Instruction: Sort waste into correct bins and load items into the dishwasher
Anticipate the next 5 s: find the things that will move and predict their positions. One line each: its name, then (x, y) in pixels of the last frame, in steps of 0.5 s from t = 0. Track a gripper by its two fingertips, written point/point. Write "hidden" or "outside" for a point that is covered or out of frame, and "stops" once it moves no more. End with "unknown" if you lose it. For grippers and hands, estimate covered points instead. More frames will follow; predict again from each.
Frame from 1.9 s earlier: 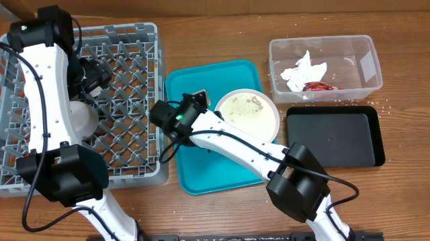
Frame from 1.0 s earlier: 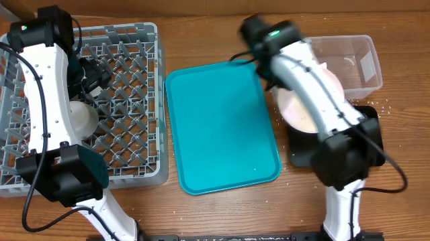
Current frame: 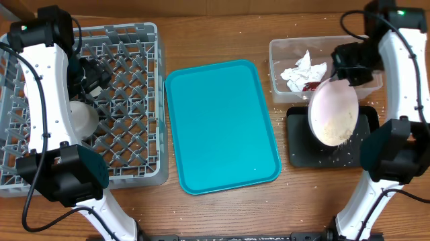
pale pink plate: (333, 111) (338, 109) (344, 107) (348, 105) (350, 101) (353, 98) (351, 101) (347, 105) (345, 107) (360, 106) (358, 104)
white rice: (339, 127) (341, 131) (344, 134) (345, 137) stops
robot's right gripper: (332, 80)/(332, 80) (338, 77)/(338, 77) (351, 75)/(351, 75) (356, 73)/(356, 73) (372, 72)/(372, 72) (370, 66)/(370, 66) (369, 64)/(369, 64) (360, 76)/(360, 76) (361, 76)/(361, 76) (378, 78)/(378, 78) (377, 74)/(377, 74)

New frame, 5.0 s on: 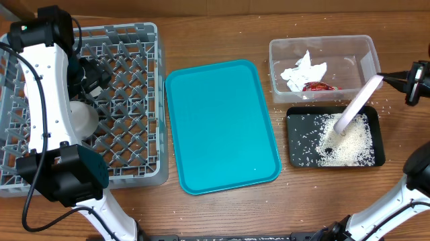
pale pink plate: (358, 104) (349, 77) (253, 74) (217, 102) (205, 114) (202, 117) (202, 117) (202, 117) (202, 117) (202, 113) (201, 106)
teal tray: (223, 127) (223, 127) (223, 127) (223, 127) (223, 127) (223, 127) (223, 127) (223, 127) (223, 127) (222, 124) (218, 119)
robot's right gripper: (377, 74)/(377, 74) (361, 52)/(361, 52) (230, 74)/(230, 74) (192, 108)/(192, 108) (173, 120)/(192, 114) (232, 105)/(260, 101) (262, 120)/(281, 115) (263, 124)/(276, 121) (265, 129)/(274, 128) (266, 130)/(272, 130) (264, 130)/(269, 130)

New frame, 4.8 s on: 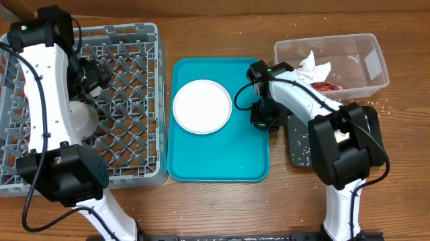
pale pink plate: (202, 106) (199, 105) (198, 104) (200, 103) (201, 103) (202, 103) (202, 103) (201, 103) (201, 104) (200, 108) (191, 90)
robot's left gripper: (72, 110)/(102, 88) (72, 110)/(102, 88) (72, 110)/(102, 88) (72, 110)/(102, 88) (72, 110)/(102, 88) (72, 110)/(102, 88) (112, 101)/(138, 76) (194, 90)/(217, 88) (221, 108)/(234, 108) (225, 118)/(226, 118) (229, 87)/(230, 87)
robot's right gripper: (264, 130)/(269, 131) (262, 124)/(264, 124) (263, 120)/(266, 120) (268, 122)/(274, 121) (255, 94)/(289, 93) (318, 25)/(356, 38) (379, 24)/(415, 46) stops

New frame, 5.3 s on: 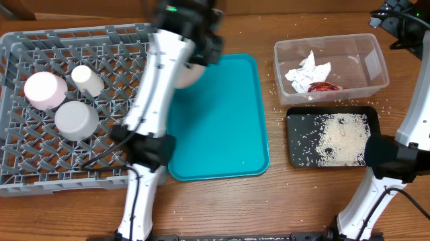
pale pink plate: (181, 64) (164, 62) (147, 59) (133, 58) stops
robot's left gripper: (206, 58)/(206, 59) (161, 35)/(161, 35) (146, 52)/(146, 52) (131, 50)/(151, 52) (97, 45)/(122, 37) (121, 104)/(161, 106) (148, 163)/(186, 161) (160, 121)/(193, 136) (155, 127)/(185, 149) (138, 130)/(173, 145) (132, 137)/(168, 146)

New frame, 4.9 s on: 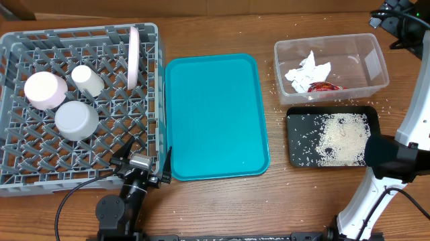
robot's right gripper: (380, 24)/(416, 47) (380, 24)/(416, 47) (380, 24)/(416, 47) (373, 19)/(411, 41) (402, 5)/outside (374, 40)/(417, 60) (331, 110)/(363, 115) (317, 129)/(346, 127) (314, 133)/(343, 131) (309, 137)/(341, 134) (314, 135)/(349, 135)

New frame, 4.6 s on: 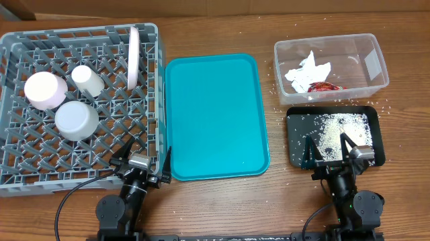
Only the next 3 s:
robot's right gripper: (309, 137)/(341, 134) (315, 135)/(350, 135) stops

